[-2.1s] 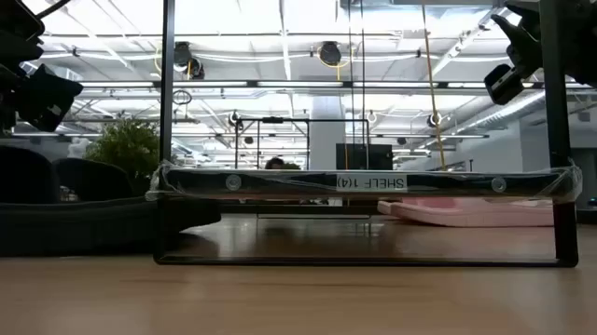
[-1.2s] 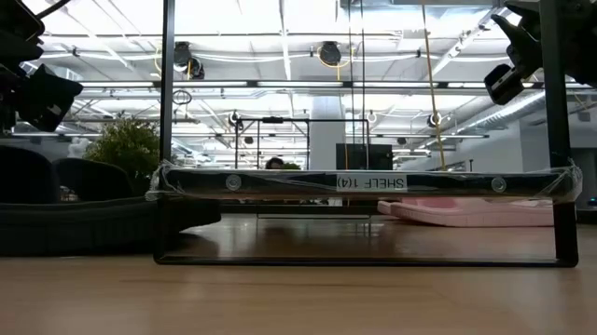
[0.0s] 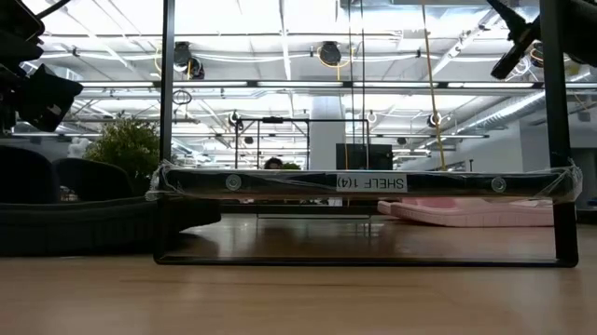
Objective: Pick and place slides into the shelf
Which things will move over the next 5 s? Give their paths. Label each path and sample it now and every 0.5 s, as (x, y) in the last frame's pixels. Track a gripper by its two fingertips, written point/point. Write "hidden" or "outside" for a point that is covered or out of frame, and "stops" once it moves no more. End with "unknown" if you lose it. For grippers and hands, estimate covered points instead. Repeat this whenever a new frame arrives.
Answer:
robot's left gripper: (75, 86)/(35, 52) (89, 87)/(56, 63) (110, 81)/(91, 55) (115, 33)/outside (115, 16)/outside (108, 25)/outside outside outside outside outside/(0, 90) (5, 148)/(23, 127)

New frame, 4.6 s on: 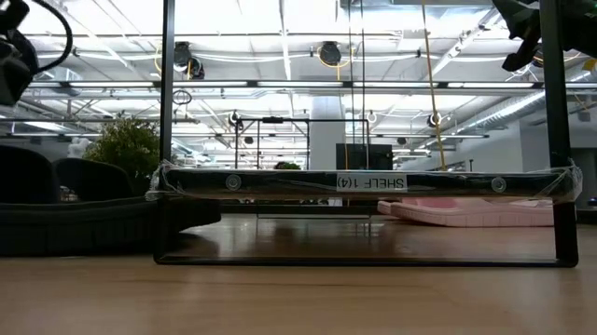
black slide sandal: (126, 200) (126, 200) (126, 200) (126, 200) (126, 200) (128, 200) (138, 200) (147, 193) (141, 141) (169, 82) (229, 98)
black metal frame shelf: (366, 154) (366, 154) (366, 154) (366, 154) (366, 154) (366, 154) (379, 154) (400, 154) (415, 154) stops
robot's left gripper: outside/(5, 102) (6, 154)/(25, 134) (23, 163)/(42, 145) (29, 174)/(49, 157) (28, 178)/(48, 161) (28, 186)/(49, 168) (49, 199)/(67, 177) (75, 174)/(76, 173) (118, 96)/(118, 96) (143, 30)/(143, 30) (233, 63)/(233, 63)

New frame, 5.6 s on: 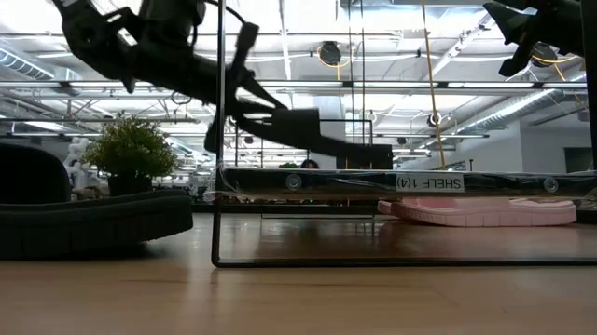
black slide sandal: (312, 136) (328, 149) (321, 161) (314, 167) (312, 169) stops
black metal frame shelf: (415, 154) (415, 154) (415, 154) (413, 154) (407, 154) (404, 154) (402, 154) stops
robot's left gripper: (285, 107)/(285, 107) (309, 125)/(309, 125) (298, 146)/(298, 146) (290, 155)/(290, 155) (288, 156)/(288, 156) (284, 161)/(284, 161) (285, 158)/(286, 157) (282, 162)/(288, 155) (279, 165)/(291, 153) (279, 160)/(292, 146) (258, 126)/(271, 113)

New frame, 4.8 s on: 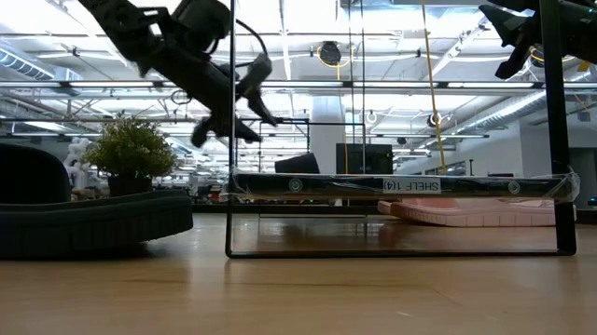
black slide sandal: (73, 211) (73, 211) (73, 211) (73, 211) (75, 211) (79, 211) (84, 211) (87, 211) (82, 210) (64, 209) (59, 186)
robot's left gripper: (264, 138)/(278, 125) (263, 93)/(274, 72) (57, 65)/(77, 33) outside outside outside outside outside outside outside outside

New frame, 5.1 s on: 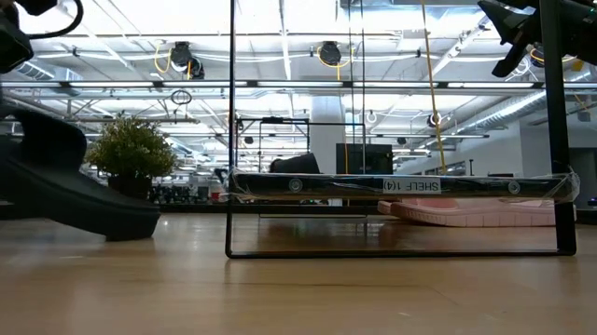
black slide sandal: (58, 181) (58, 130) (110, 82) (178, 45) (254, 44) (322, 60) (312, 89) (294, 102) (296, 114) (301, 126) (306, 143)
robot's left gripper: outside (48, 54)/(48, 54) (93, 26)/(93, 26) outside outside (295, 13)/(295, 13) (274, 51)/(274, 51) (259, 67)/(259, 67) (266, 58)/(266, 58) (274, 84)/(274, 83) (268, 86)/(268, 86)

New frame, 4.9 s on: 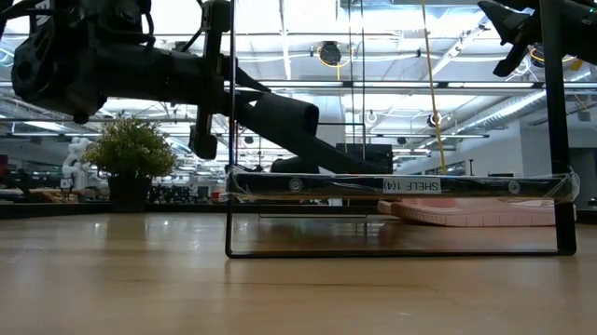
black slide sandal: (306, 136) (304, 153) (302, 158) (299, 162) (298, 164) (298, 164) (298, 164) (298, 164) (302, 156) (306, 149) (313, 92)
robot's left gripper: (268, 89)/(268, 89) (258, 82)/(258, 82) (236, 63)/(236, 63) (206, 122)/(208, 119) (208, 159)/(213, 148) (204, 166)/(211, 147) (212, 166)/(218, 147) (220, 173)/(227, 156) (224, 176)/(233, 159) (243, 153)/(244, 150) (249, 109)/(249, 108)

